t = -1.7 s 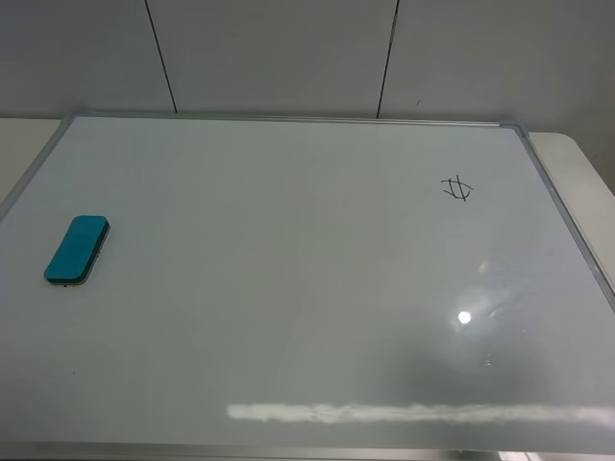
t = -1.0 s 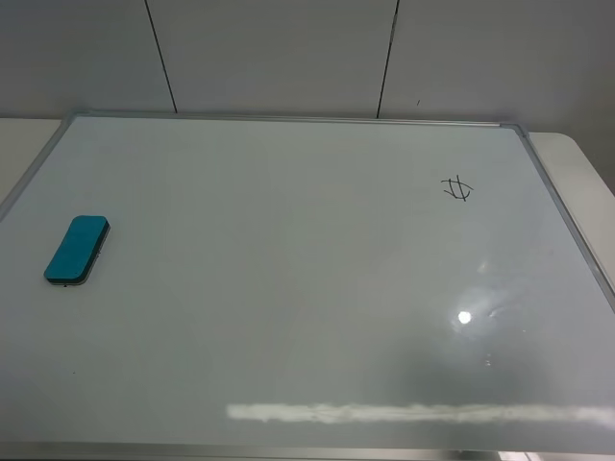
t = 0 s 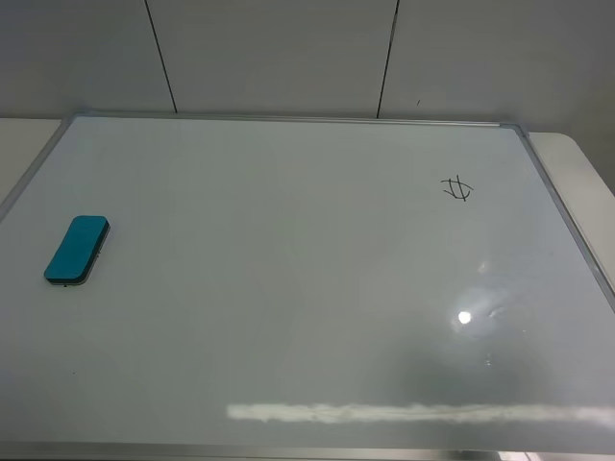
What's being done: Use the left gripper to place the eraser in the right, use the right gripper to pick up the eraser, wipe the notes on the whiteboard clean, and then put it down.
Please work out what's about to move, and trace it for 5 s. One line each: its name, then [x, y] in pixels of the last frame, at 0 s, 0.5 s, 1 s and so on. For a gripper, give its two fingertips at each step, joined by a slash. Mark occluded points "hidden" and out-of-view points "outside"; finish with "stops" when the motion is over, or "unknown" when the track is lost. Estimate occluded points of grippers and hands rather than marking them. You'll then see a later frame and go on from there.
teal whiteboard eraser: [77, 250] [77, 250] [77, 250] [77, 250] [77, 250] [77, 250] [77, 250] [77, 250] [77, 250] [94, 249] [115, 249]
left gripper: outside outside outside outside outside [41, 217]/[46, 218] [59, 235]/[63, 235] [66, 241]/[71, 242] [71, 248]/[77, 249] [89, 248]/[95, 249] [110, 247]/[116, 248]

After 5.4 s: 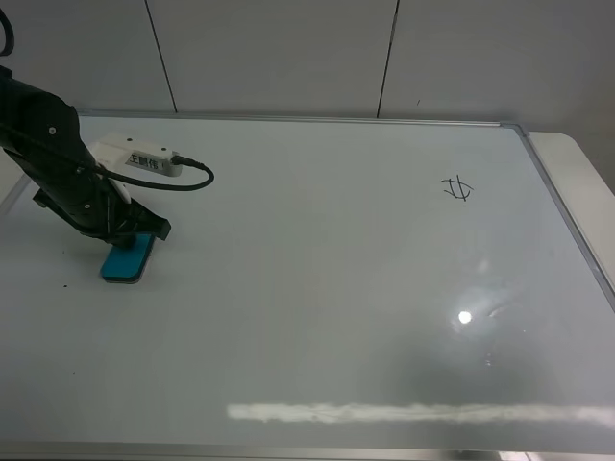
teal whiteboard eraser: [130, 249] [187, 260] [262, 260] [330, 261] [359, 259] stops
left gripper: [125, 247]/[131, 248] [176, 260]/[182, 261] [255, 258]/[261, 259] [328, 259]/[334, 261] [381, 262]/[388, 264] [387, 253]/[395, 255] [359, 215]/[405, 236] [333, 195]/[414, 231] [304, 101]/[399, 136] outside outside

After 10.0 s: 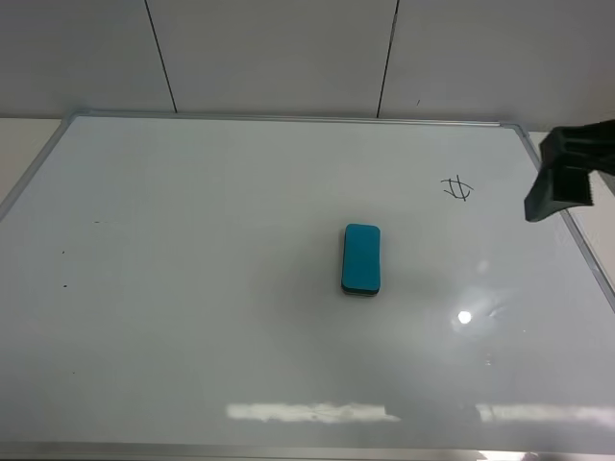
teal whiteboard eraser: [361, 259] [361, 259] [361, 259] [361, 259] [361, 259] [361, 259] [361, 259] [362, 259] [365, 253] [393, 230] [456, 201]
right gripper: [529, 220]/[613, 223] [461, 227]/[544, 229] [393, 233]/[472, 235] [325, 240]/[401, 241] [318, 254]/[391, 256] [317, 265]/[390, 266] [323, 268]/[396, 267] [338, 268]/[388, 266] [346, 261]/[384, 260] [372, 236]/[411, 237] [434, 203]/[473, 208]

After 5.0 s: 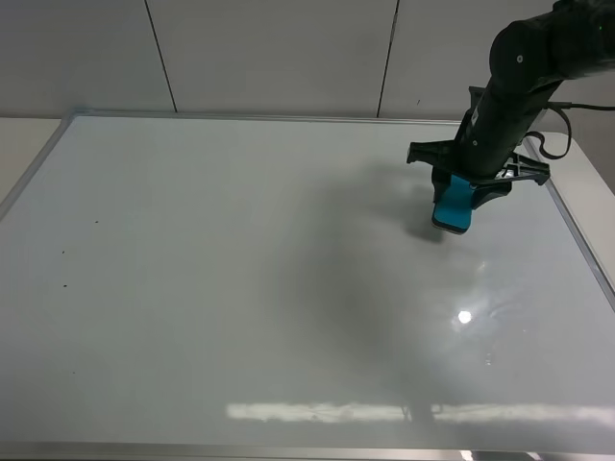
teal whiteboard eraser: [456, 201] [479, 201] [481, 206] [459, 193] [428, 177] [435, 176] [470, 182] [486, 187] [469, 187] [455, 184] [454, 182]
right gripper: [434, 203]/[473, 208] [458, 201]/[494, 209] [461, 207]/[496, 217] [440, 193]/[474, 203] [410, 178]/[442, 186] [417, 179]/[450, 183] [452, 187]/[486, 189] [467, 191]/[502, 195] [450, 190]/[484, 194] [437, 188]/[470, 192] [435, 185]/[468, 191]

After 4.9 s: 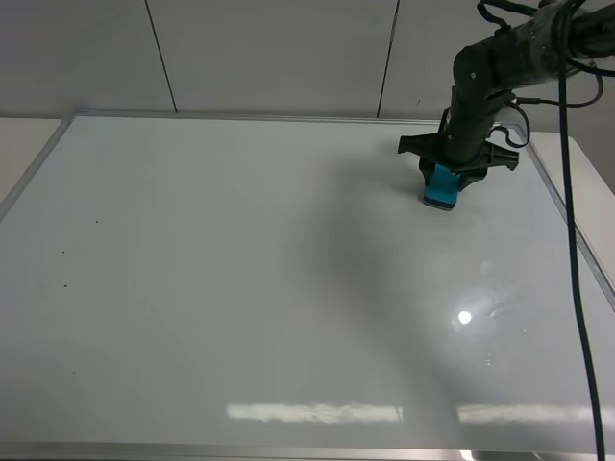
teal whiteboard eraser: [445, 182] [482, 181] [443, 183] [427, 188] [439, 172] [465, 217] [481, 269] [486, 281] stops
right gripper: [427, 185]/[459, 191] [464, 184]/[497, 190] [426, 188]/[458, 190] [411, 193]/[444, 193] [420, 178]/[457, 177] [445, 222]/[485, 219] [460, 273]/[501, 272] [458, 283]/[509, 283] [446, 278]/[513, 279] [435, 273]/[516, 276] [464, 197]/[553, 204]

